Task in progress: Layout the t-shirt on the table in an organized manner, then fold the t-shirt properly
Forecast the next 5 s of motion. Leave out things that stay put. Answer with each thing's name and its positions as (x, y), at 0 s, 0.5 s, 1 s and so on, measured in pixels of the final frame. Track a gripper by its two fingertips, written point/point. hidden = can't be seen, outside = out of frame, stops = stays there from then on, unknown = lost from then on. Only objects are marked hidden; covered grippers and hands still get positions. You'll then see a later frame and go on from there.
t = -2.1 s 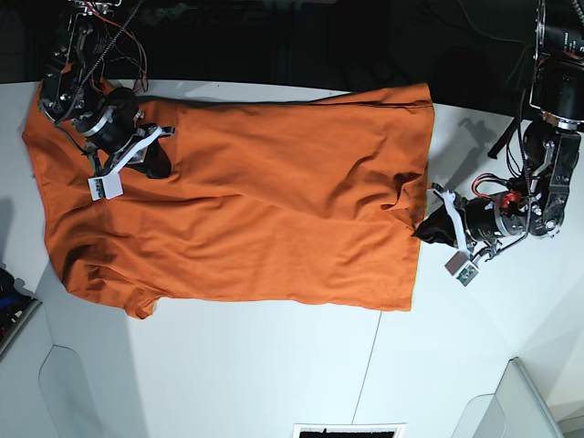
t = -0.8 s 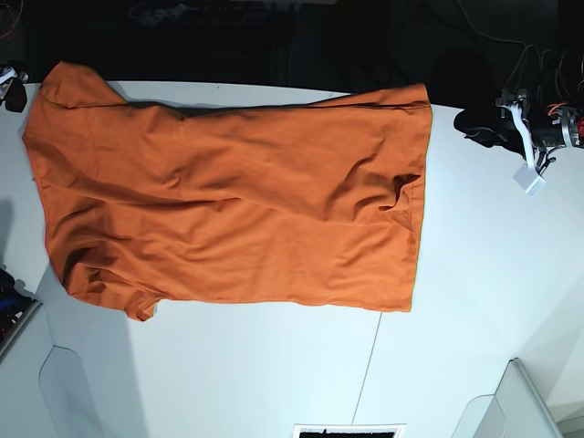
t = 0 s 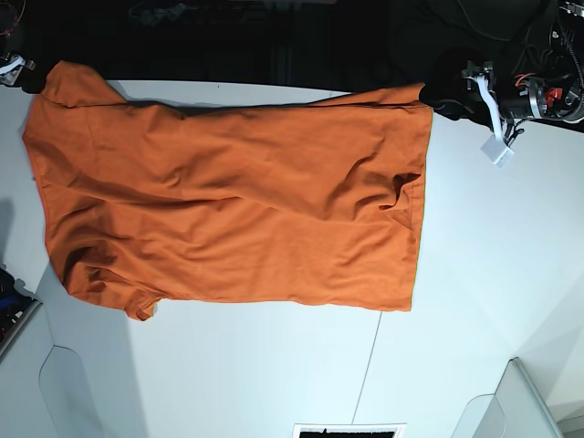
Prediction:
orange t-shirt: (228, 199) (228, 199) (231, 207) (234, 215) (236, 221) (236, 222) (236, 222) (236, 222) (235, 215) (226, 179) (226, 178)
robot's left gripper: (436, 113)/(419, 99) (429, 120)/(411, 104) (419, 116)/(418, 115) (420, 160)/(419, 158) (420, 198)/(419, 197) (422, 187)/(408, 173) (456, 169)/(440, 157) (422, 156)/(401, 144) (414, 156)/(413, 155) (421, 125)/(420, 124) (438, 140)/(425, 129)
robot's right gripper: (33, 96)/(17, 89) (64, 95)/(47, 91) (70, 100)/(69, 99) (42, 145)/(41, 145) (42, 197)/(41, 197) (52, 200)/(37, 192) (10, 158)/outside (30, 157)/(17, 147) (55, 170)/(54, 169) (39, 124)/(39, 123) (19, 124)/(11, 117)

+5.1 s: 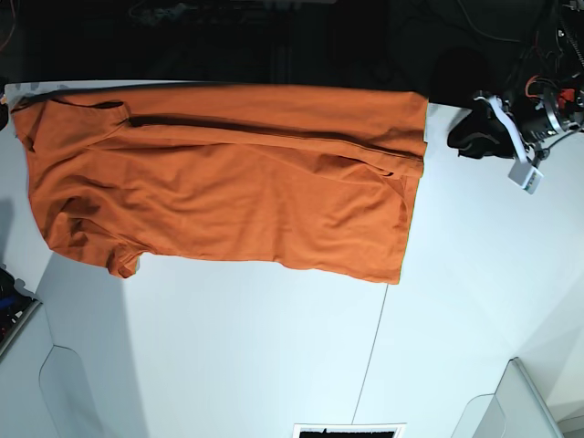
orange t-shirt: (225, 178) (225, 178) (225, 178) (225, 178) (226, 178) (227, 179) (227, 179) (228, 178) (230, 157) (230, 144) (230, 143)
robot's left gripper: (455, 153)/(442, 142) (482, 219)/(466, 207) (468, 237)/(448, 220) (436, 277)/(417, 268) (394, 279)/(374, 273) (395, 278)/(376, 273) (393, 278)/(376, 272) (398, 271)/(397, 270) (419, 236)/(418, 235) (415, 173)/(414, 172) (420, 182)/(408, 166)
robot's right gripper: outside outside (5, 238)/outside (16, 248)/(0, 228) (66, 256)/(44, 243) (58, 285)/(34, 274) (76, 258)/(52, 247) (60, 265)/(59, 265) (37, 234)/(36, 234) (49, 181)/(48, 182) (39, 219)/(20, 219)

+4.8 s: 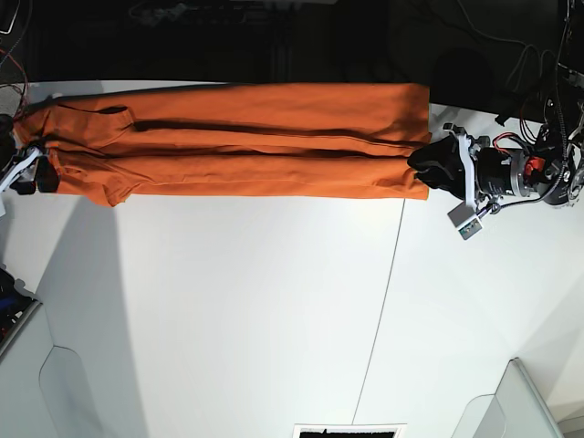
orange t-shirt: (230, 143) (230, 143) (230, 143) (231, 142) (231, 141) (231, 141) (232, 144) (237, 152) (248, 166) (219, 166) (193, 163)
robot's left gripper: (416, 177)/(405, 160) (419, 182)/(408, 166) (422, 182)/(410, 166) (421, 181)/(406, 161) (475, 183)/(458, 170) (440, 156)/(417, 148) (411, 167)/(386, 158) (401, 174)/(398, 174) (417, 223)/(414, 221) (266, 187)/(263, 185) (220, 198)/(197, 175)
robot's right gripper: (53, 195)/(33, 195) (74, 206)/(54, 207) (81, 197)/(81, 197) (72, 159)/(69, 159) (79, 160)/(61, 163) (79, 155)/(61, 159) (79, 155)/(61, 158) (80, 151)/(61, 155) (101, 154)/(83, 156) (113, 149)/(95, 151) (111, 151)/(93, 152)

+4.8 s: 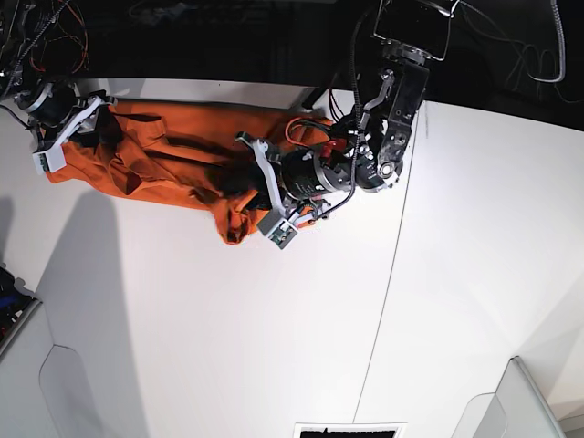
orange t-shirt: (194, 164) (191, 161) (187, 159) (188, 159) (175, 168) (198, 172) (230, 169) (229, 168) (227, 173) (231, 192) (246, 220)
robot's left gripper: (234, 207)/(222, 195) (197, 176)/(178, 150) (216, 172)/(198, 146) (255, 210)/(235, 190) (351, 234)/(328, 219) (311, 163)/(291, 149) (313, 166)/(294, 151) (332, 192)/(314, 167) (254, 158)/(237, 131) (279, 211)/(261, 192) (264, 281)/(244, 265)
robot's right gripper: (113, 149)/(95, 151) (57, 170)/(40, 168) (44, 153)/(22, 144) (79, 158)/(68, 155) (28, 174)/(26, 173) (168, 208)/(166, 208) (270, 183)/(239, 198) (189, 262)/(162, 266) (184, 253)/(183, 253) (177, 236)/(176, 236) (212, 195)/(211, 195)

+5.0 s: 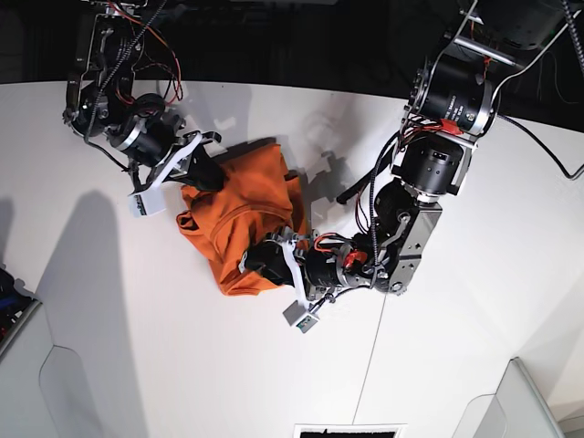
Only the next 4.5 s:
orange t-shirt: (246, 220) (248, 220) (250, 220) (253, 220) (257, 220) (261, 220) stops
robot's left gripper: (264, 281)/(244, 265) (294, 309)/(276, 291) (308, 284)/(289, 266) (345, 301)/(325, 286) (318, 219)/(301, 208) (302, 227)/(283, 213) (345, 226)/(329, 206) (371, 77)/(361, 53) (375, 0)/outside unknown
robot's right gripper: (212, 195)/(211, 195) (172, 211)/(171, 211) (150, 218)/(149, 218) (149, 219)/(148, 219) (160, 239)/(159, 239) (228, 215)/(227, 215) (187, 210)/(186, 210) (171, 109)/(171, 109) outside unknown

